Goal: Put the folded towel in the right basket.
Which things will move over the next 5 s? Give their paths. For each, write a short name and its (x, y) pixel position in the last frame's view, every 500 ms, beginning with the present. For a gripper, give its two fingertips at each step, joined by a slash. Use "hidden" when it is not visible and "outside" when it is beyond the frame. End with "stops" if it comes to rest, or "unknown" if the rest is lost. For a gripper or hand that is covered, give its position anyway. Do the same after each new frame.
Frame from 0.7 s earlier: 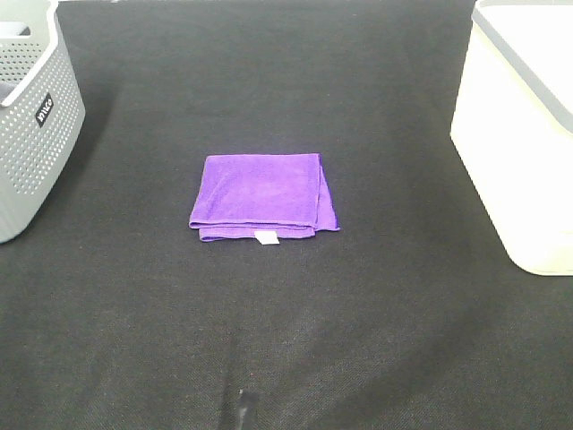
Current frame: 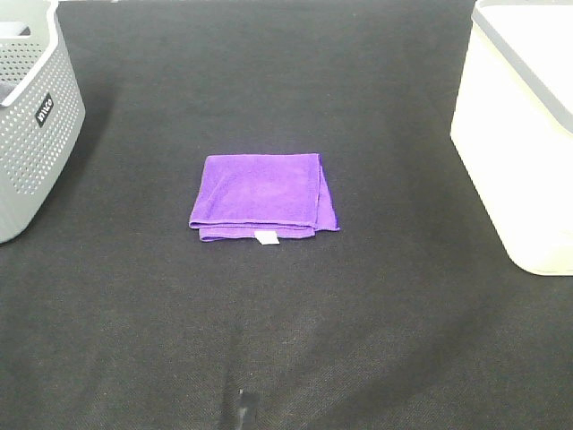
black robot gripper: outside outside outside outside outside outside outside (341, 62)/(421, 88) (317, 95)/(388, 123) (290, 150)/(349, 176) (289, 171)/(345, 190)

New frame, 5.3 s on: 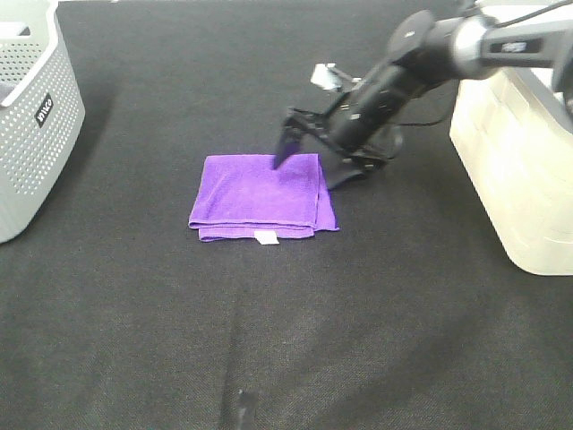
folded purple towel: (263, 196) (259, 201) (315, 180) (459, 122) (565, 80) hidden hidden hidden hidden hidden hidden
black robot gripper: (275, 168)/(329, 188) (275, 182)/(306, 186) (276, 190)/(292, 185) outside outside outside outside outside outside outside outside

